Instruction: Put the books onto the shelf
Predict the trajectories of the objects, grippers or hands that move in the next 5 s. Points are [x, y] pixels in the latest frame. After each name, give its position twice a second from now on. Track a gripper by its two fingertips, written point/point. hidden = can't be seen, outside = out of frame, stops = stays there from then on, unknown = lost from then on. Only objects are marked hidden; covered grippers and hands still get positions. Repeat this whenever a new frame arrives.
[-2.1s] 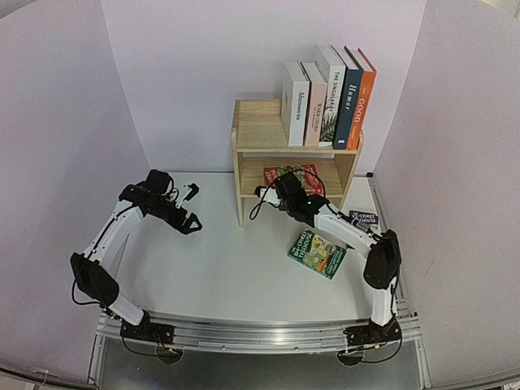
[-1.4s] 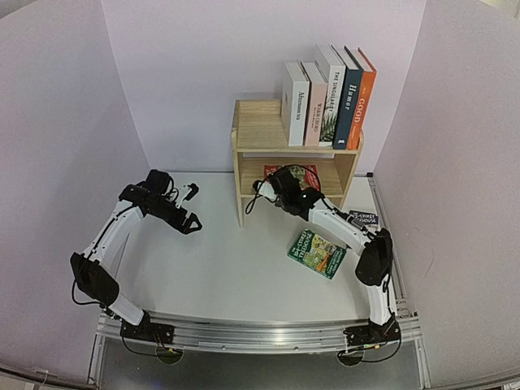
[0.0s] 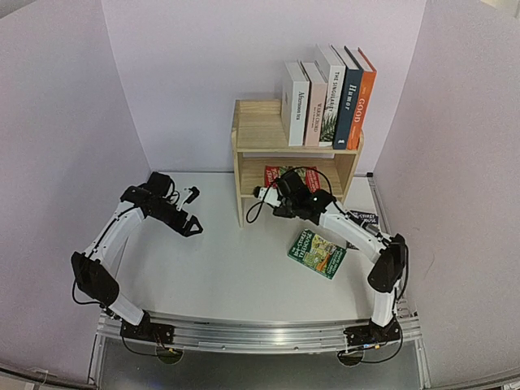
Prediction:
green paperback book: [317, 253] [317, 253] [317, 253] [317, 253] [317, 253] [317, 253] [317, 253] [311, 250] [295, 253] [251, 281] [245, 277]
left gripper: [203, 231]/[200, 231] [203, 231]/[200, 231] [203, 231]/[200, 231] [203, 231]/[200, 231] [203, 232]/[200, 232] [203, 233]/[200, 233] [204, 233]/[201, 233] [204, 235]/[201, 235] [205, 236]/[201, 236] [219, 271]/[213, 270] [224, 275]/[216, 298]
right gripper: [290, 188]/[290, 198] [290, 184]/[290, 195] [291, 184]/[291, 194] [291, 184]/[291, 194] [287, 195]/[287, 206] [300, 218]/[301, 227] [323, 247]/[329, 254] [327, 249]/[331, 255] [319, 254]/[321, 258] [275, 272]/[279, 277] [271, 263]/[272, 267]

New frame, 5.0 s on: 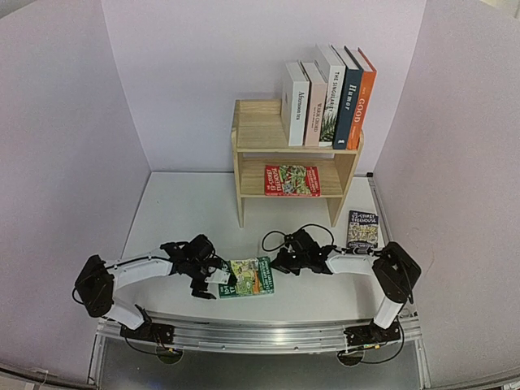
green paperback book: [245, 277] [244, 273] [243, 270] [239, 270] [235, 265] [231, 258] [227, 252] [227, 252] [227, 251] [224, 247] [232, 264]
left gripper: [224, 275]/[216, 298] [228, 271]/[224, 289] [229, 270]/[225, 287] [227, 269]/[224, 285] [226, 267]/[222, 281] [224, 265]/[220, 275] [223, 262]/[219, 270] [222, 265]/[218, 271] [220, 268]/[216, 272] [221, 265]/[217, 269] [206, 260]/[203, 263]
right gripper: [271, 263]/[272, 267] [264, 254]/[267, 260] [263, 255]/[268, 263] [258, 257]/[263, 264] [255, 259]/[260, 264] [253, 261]/[257, 265] [251, 262]/[255, 265] [241, 247]/[248, 256] [233, 242]/[239, 252] [238, 239]/[242, 250] [245, 256]/[250, 265]

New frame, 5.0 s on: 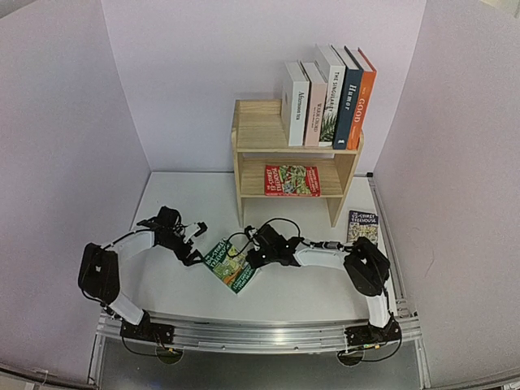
green paperback book: [232, 266] [227, 264] [229, 263] [234, 262] [233, 258] [233, 258] [235, 261] [251, 240] [276, 196] [288, 171] [289, 169]
left gripper: [205, 259]/[201, 262] [212, 258]/[206, 263] [212, 254]/[210, 256] [215, 253]/[213, 254] [214, 251]/[213, 253] [214, 251]/[213, 253] [216, 244]/[206, 249] [212, 233]/[198, 239] [202, 223]/[195, 226] [197, 223]/[194, 224] [197, 227]/[193, 227]
right gripper: [245, 257]/[250, 266] [240, 255]/[245, 265] [240, 254]/[245, 264] [241, 250]/[247, 261] [230, 261]/[230, 275] [231, 264]/[231, 275] [236, 263]/[236, 271] [253, 240]/[253, 248] [278, 194]/[278, 203] [290, 169]/[290, 179] [292, 167]/[292, 177]

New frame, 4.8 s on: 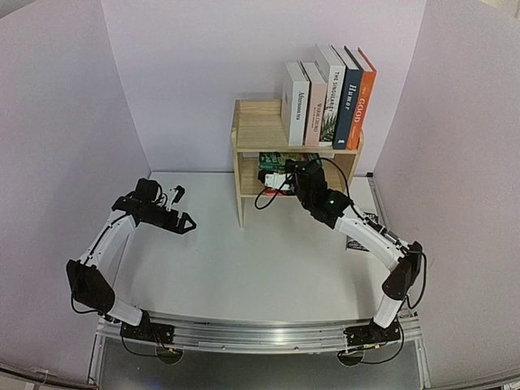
green paperback book: [289, 165] [290, 175] stops
right gripper: [291, 163]/[291, 172] [293, 174]/[293, 183] [294, 178]/[294, 187] [295, 177]/[295, 187] [295, 176]/[295, 185] [295, 175]/[295, 185] [296, 174]/[296, 187] stops

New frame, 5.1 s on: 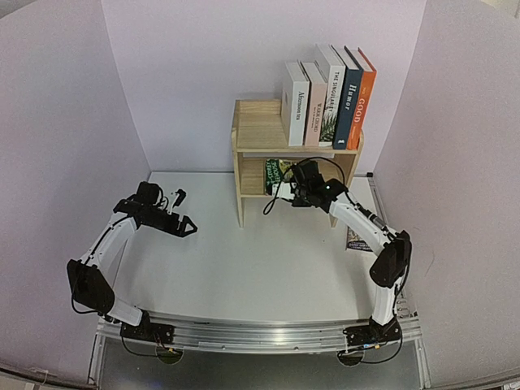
purple paperback book: [362, 232] [362, 232] [362, 232] [362, 232] [362, 232] [358, 231] [338, 255] [295, 272] [250, 269] [232, 264] [228, 253]
left gripper: [197, 230]/[194, 231] [197, 230]/[194, 231] [197, 231]/[194, 231] [197, 231]/[194, 232] [197, 232]/[194, 232] [197, 231]/[194, 231] [198, 229]/[195, 229] [207, 235]/[203, 236] [219, 249]/[214, 253] [221, 252]/[215, 256] [216, 244]/[211, 247]
right gripper: [295, 173]/[295, 189] [292, 179]/[292, 196] [321, 215]/[322, 230] [360, 227]/[366, 234] [365, 220]/[375, 229] [366, 223]/[371, 230] [349, 242]/[352, 247] [304, 258]/[307, 264] [256, 256]/[261, 261] [236, 250]/[242, 257] [236, 241]/[243, 250]

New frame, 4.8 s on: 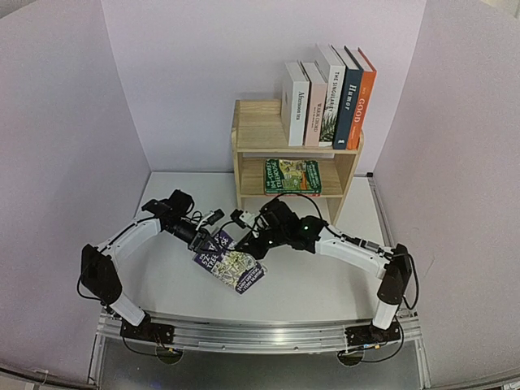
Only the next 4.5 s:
purple paperback book: [230, 262] [223, 241] [213, 230] [227, 231] [241, 232] [257, 220] [277, 191] [294, 165] [293, 168] [293, 171]
left gripper: [222, 251]/[215, 255] [207, 233]/[205, 236] [195, 225]/[192, 227] [193, 218]/[190, 220] [192, 211]/[188, 214] stops
right gripper: [235, 248]/[241, 255] [236, 233]/[243, 243] [215, 239]/[219, 250] [228, 236]/[231, 245] [241, 232]/[242, 241] [257, 218]/[257, 227] [276, 189]/[276, 198] [292, 164]/[292, 173] [292, 167]/[292, 177] [292, 171]/[292, 180]

